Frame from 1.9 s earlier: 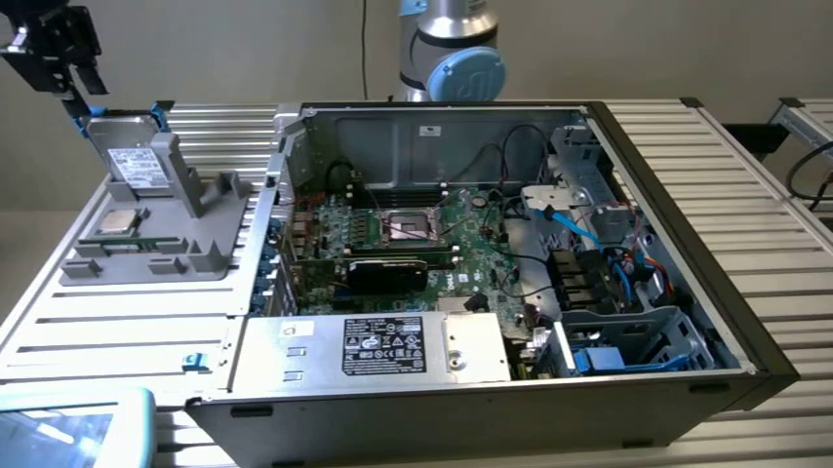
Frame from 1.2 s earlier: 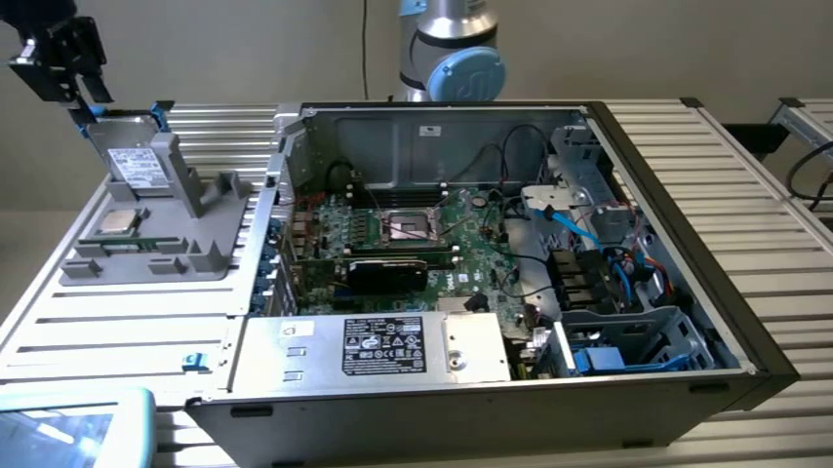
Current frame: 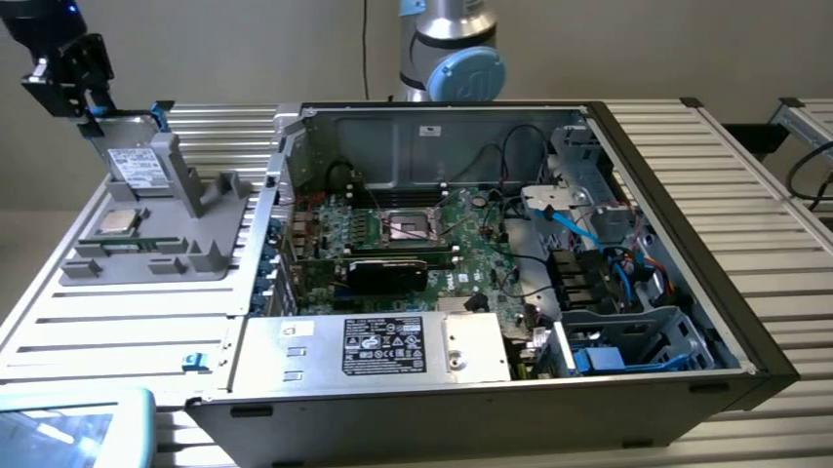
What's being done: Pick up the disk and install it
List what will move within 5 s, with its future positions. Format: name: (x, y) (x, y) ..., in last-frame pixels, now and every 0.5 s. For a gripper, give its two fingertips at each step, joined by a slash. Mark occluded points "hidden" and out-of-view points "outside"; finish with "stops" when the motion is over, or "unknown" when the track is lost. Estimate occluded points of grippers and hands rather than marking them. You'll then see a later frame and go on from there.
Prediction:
gripper: (111, 116)/(96, 135) (114, 122)/(99, 141) (115, 125)/(101, 144) (116, 127)/(102, 146) (119, 130)/(105, 149) (120, 131)/(106, 149) (121, 132)/(107, 151) stops

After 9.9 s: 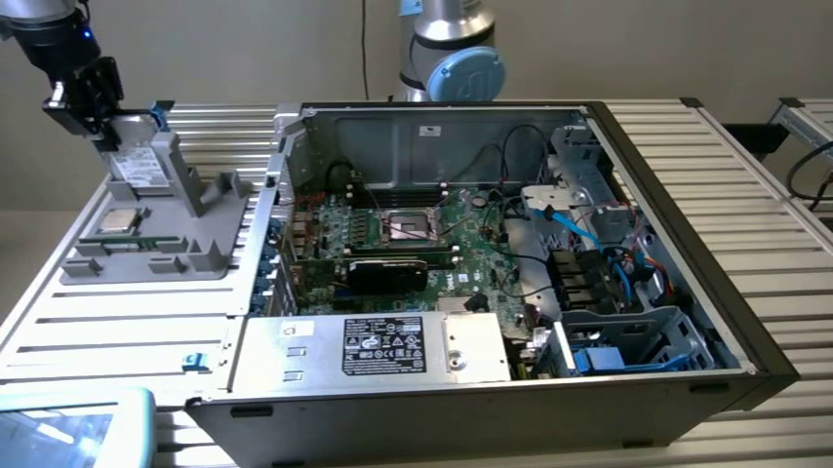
hard disk in blue caddy: (142, 155) (142, 155) (141, 153) (140, 150) (138, 147) (137, 143) (134, 139) (129, 130) (124, 121) (118, 109) (112, 95)
gripper: (121, 135)/(111, 150) (122, 135)/(111, 150) (122, 135)/(111, 150) (121, 137)/(112, 149) (119, 134)/(111, 146) (117, 129)/(109, 140) (113, 120)/(104, 131) (109, 112)/(100, 123) (103, 100)/(93, 111) (96, 87)/(86, 98) (90, 76)/(80, 86)

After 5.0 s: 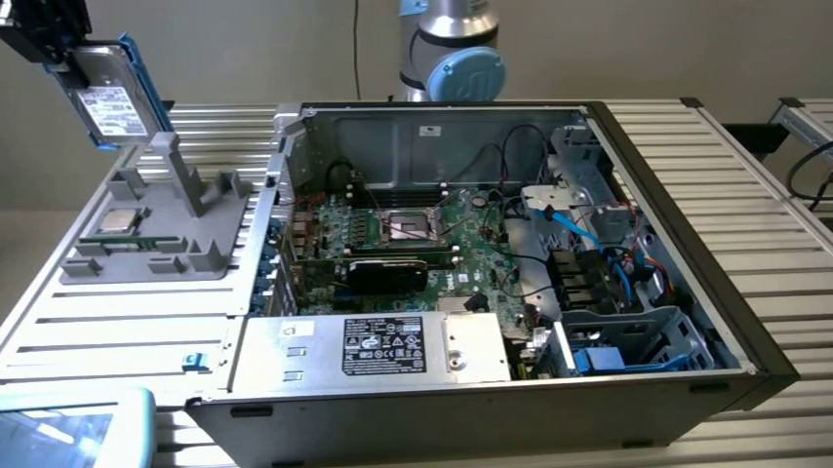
hard disk in blue caddy: (112, 95) (105, 81) (103, 68) (104, 56) (111, 44) (117, 34) (122, 25) (128, 24) (136, 24) (143, 24) (151, 25)
gripper: (90, 76)/(80, 86) (83, 62)/(72, 72) (79, 47)/(67, 58) (83, 36)/(71, 46) (90, 23)/(78, 33) (96, 11)/(85, 21) (99, 2)/(87, 12) outside/(89, 8) outside/(91, 7) outside/(101, 9) (124, 0)/(113, 11)

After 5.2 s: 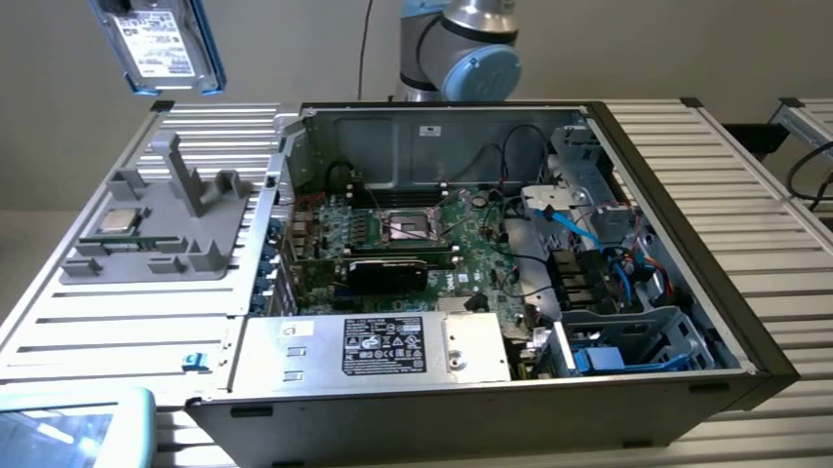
hard disk in blue caddy: (155, 26) (168, 28) (175, 31) (183, 33) (197, 34) (212, 36) (226, 37) (241, 39) (257, 40) (273, 40) (287, 40)
gripper: (130, 1)/(119, 11) (143, 3)/(133, 13) (151, 5)/(141, 15) (155, 8)/(145, 19) (168, 10)/(159, 21) (185, 10)/(176, 22) (200, 11)/(192, 23) (214, 13)/(206, 26) (230, 14)/(223, 27) (247, 13)/(240, 26) (260, 11)/(254, 24)

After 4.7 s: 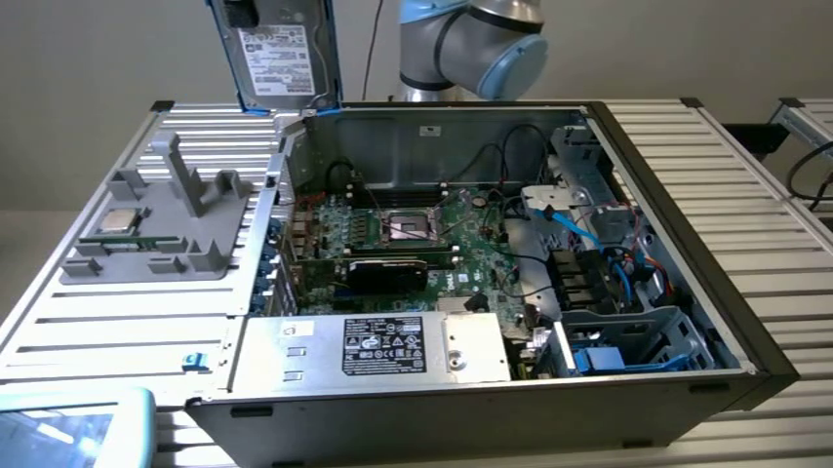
hard disk in blue caddy: (280, 40) (291, 40) (302, 40) (312, 41) (318, 42) (325, 44) (331, 45) (341, 50) (360, 52) (384, 55) (400, 57)
gripper: (253, 12)/(246, 25) (265, 11)/(259, 24) (276, 11)/(270, 24) (282, 12)/(276, 25) (283, 12)/(278, 25) (297, 13)/(292, 26) (301, 17)/(296, 30) (310, 21)/(306, 35) (332, 23)/(329, 37) (356, 25)/(354, 38) (375, 27)/(374, 40)

